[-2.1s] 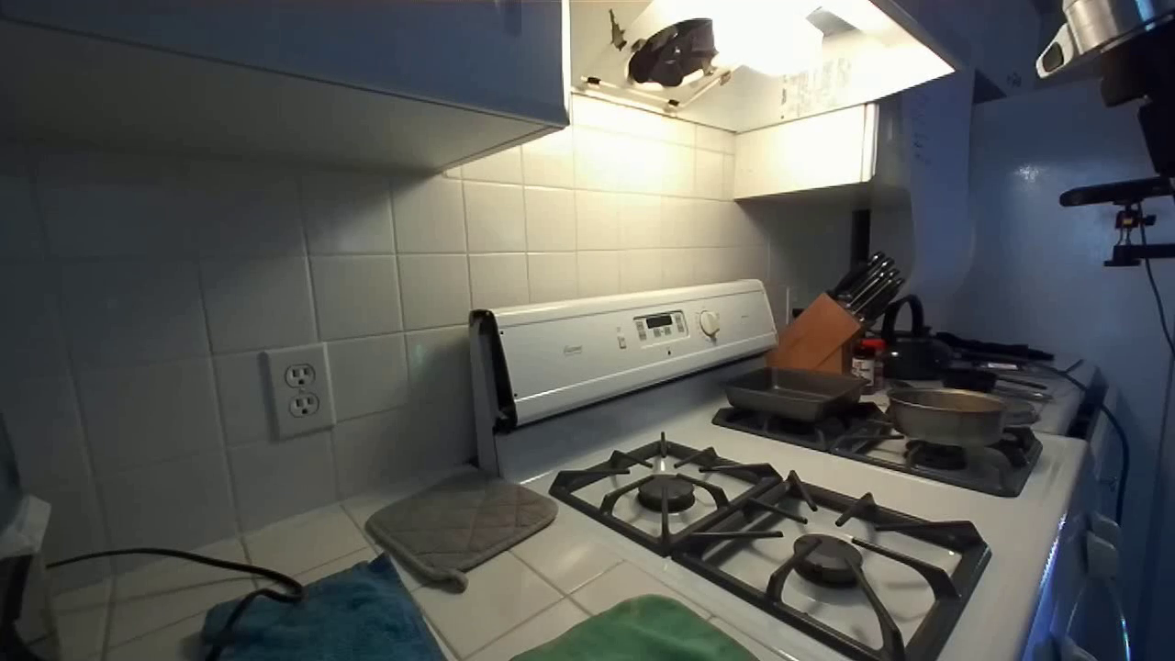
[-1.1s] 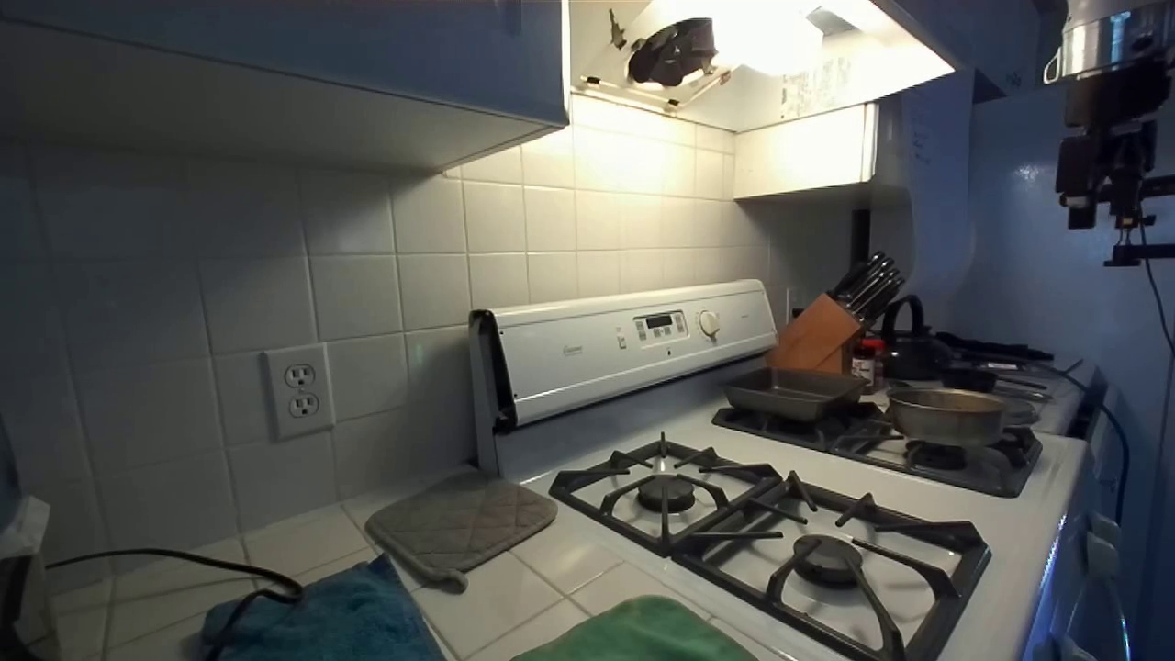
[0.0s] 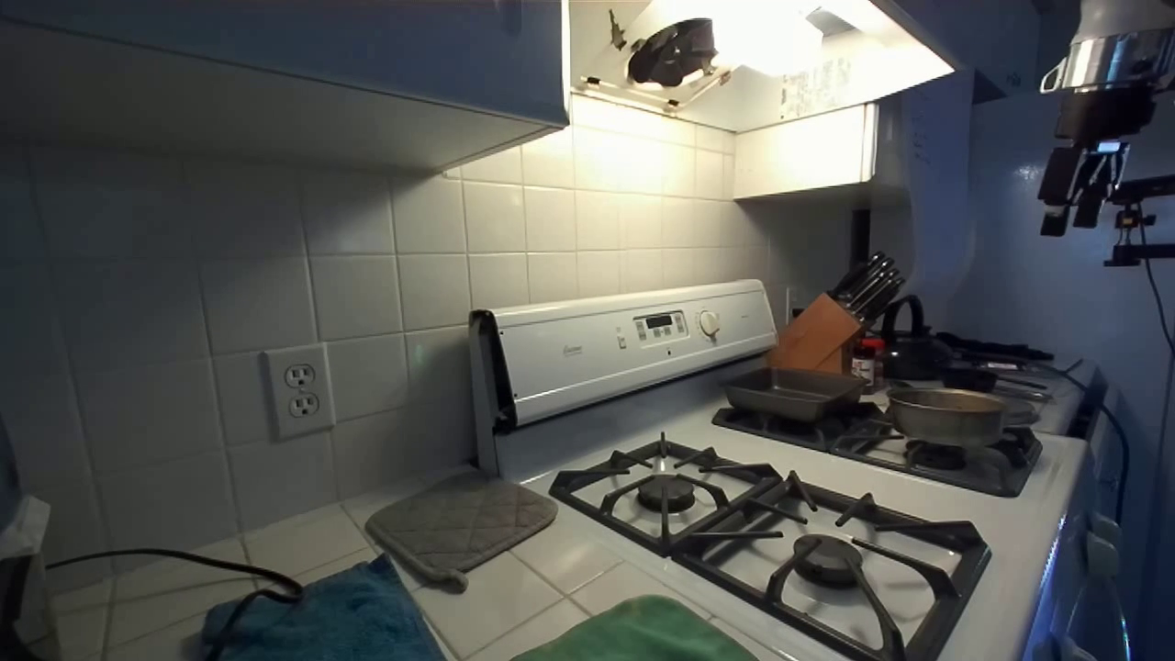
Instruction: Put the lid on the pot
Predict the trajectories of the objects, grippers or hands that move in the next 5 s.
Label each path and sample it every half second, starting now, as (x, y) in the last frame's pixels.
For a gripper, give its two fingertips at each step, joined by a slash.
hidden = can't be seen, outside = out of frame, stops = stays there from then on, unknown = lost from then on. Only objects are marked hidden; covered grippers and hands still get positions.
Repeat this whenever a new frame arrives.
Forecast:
gripper: (1085, 226)/(1054, 235) (1092, 218)/(1051, 215) (1096, 249)/(1052, 249) (1074, 249)/(1032, 248) (1063, 236)/(1024, 233) (1061, 236)/(1022, 233) (1037, 259)/(1001, 260) (1010, 286)/(980, 287) (998, 307)/(966, 312) (1011, 327)/(974, 333) (1016, 332)/(969, 336)

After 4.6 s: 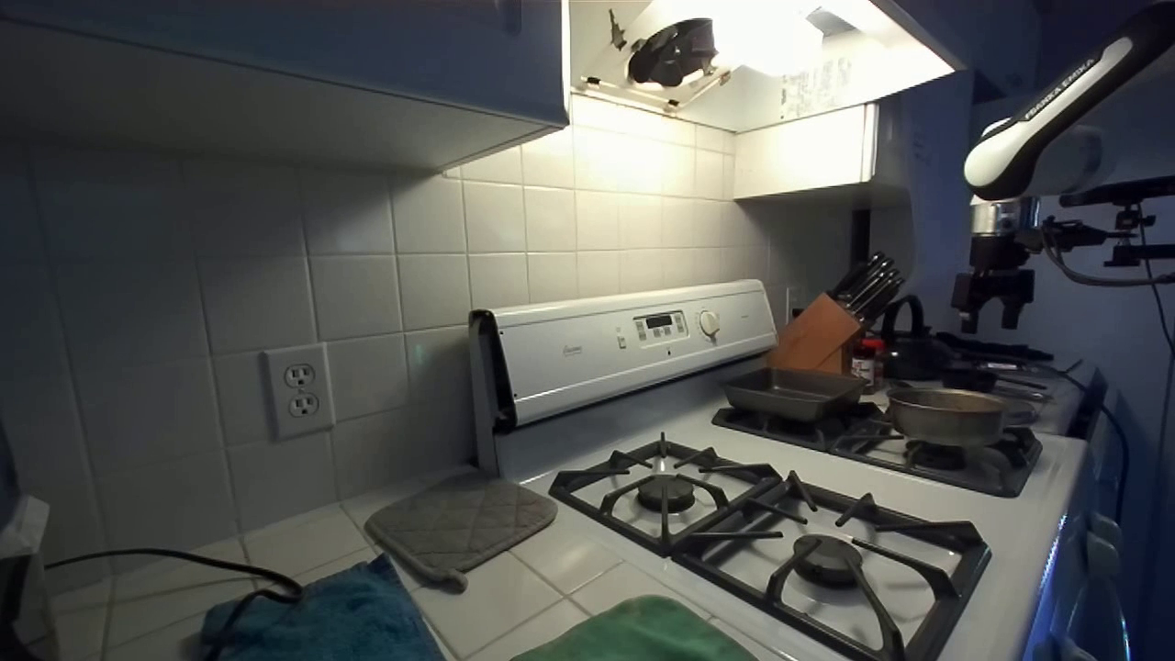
gripper: (1010, 328)/(973, 334) (1018, 336)/(968, 339) (1029, 351)/(973, 351) (1024, 359)/(968, 360) (1025, 367)/(969, 368) (1027, 374)/(971, 376) (1024, 376)/(969, 378) (1010, 381)/(979, 382) (1011, 380)/(976, 381) (1011, 379)/(972, 381) (996, 382)/(982, 382)

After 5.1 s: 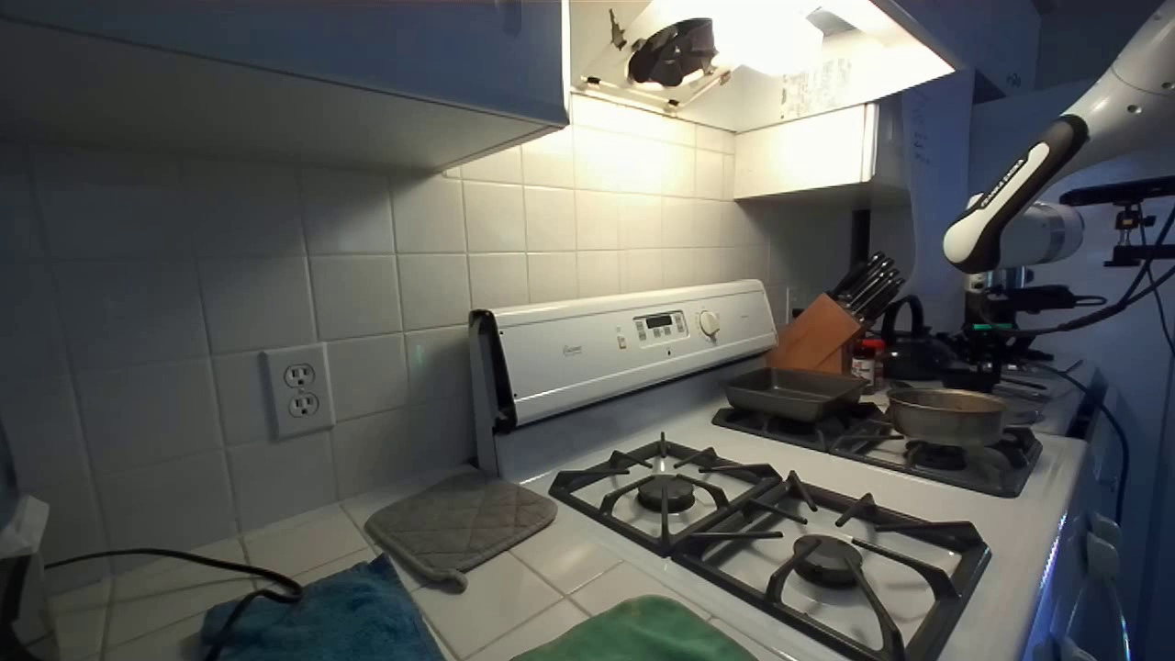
metal pot lid with black knob: (988, 408) (988, 408) (988, 408) (985, 405) (973, 393) (949, 361) (938, 351) (921, 358) (918, 372) (933, 382) (942, 385)
gripper: (997, 382)/(981, 382) (1011, 380)/(967, 382) (1009, 389)/(973, 391) (996, 390)/(981, 391) (983, 380)/(969, 380) (963, 343)/(949, 344) (951, 334)/(938, 335) (930, 338)/(918, 339) (927, 356)/(917, 358) (943, 363)/(934, 365) (952, 365)/(943, 368)

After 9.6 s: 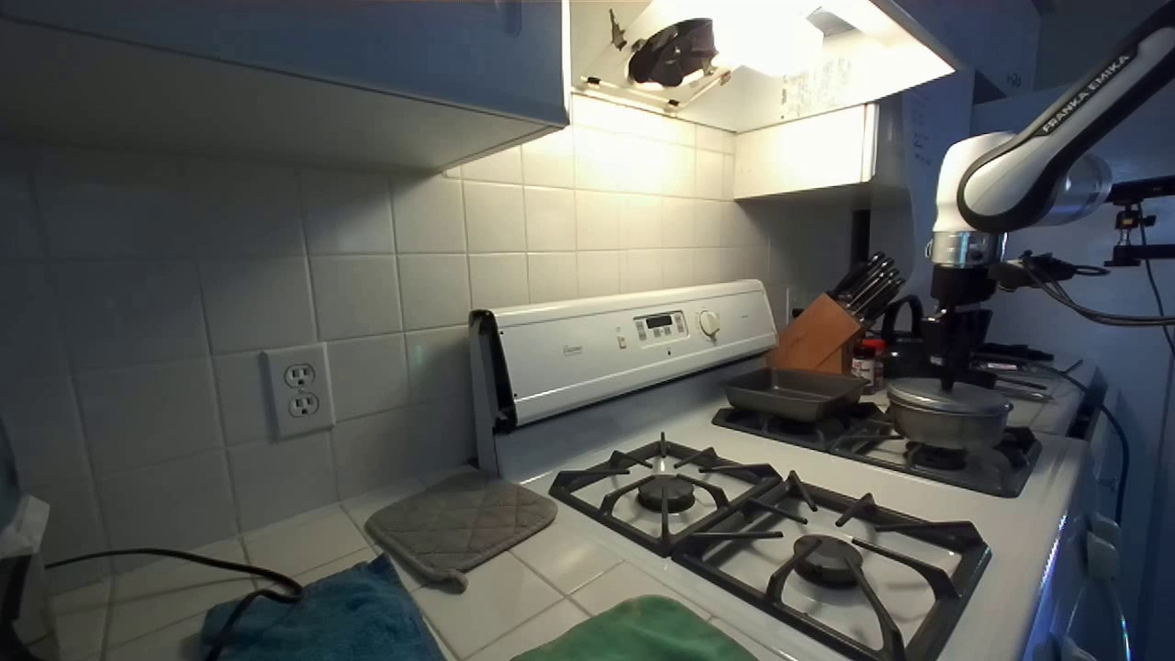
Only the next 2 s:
gripper: (960, 373)/(942, 379) (966, 361)/(935, 370) (965, 338)/(936, 347) (971, 325)/(942, 333) (977, 316)/(948, 324)

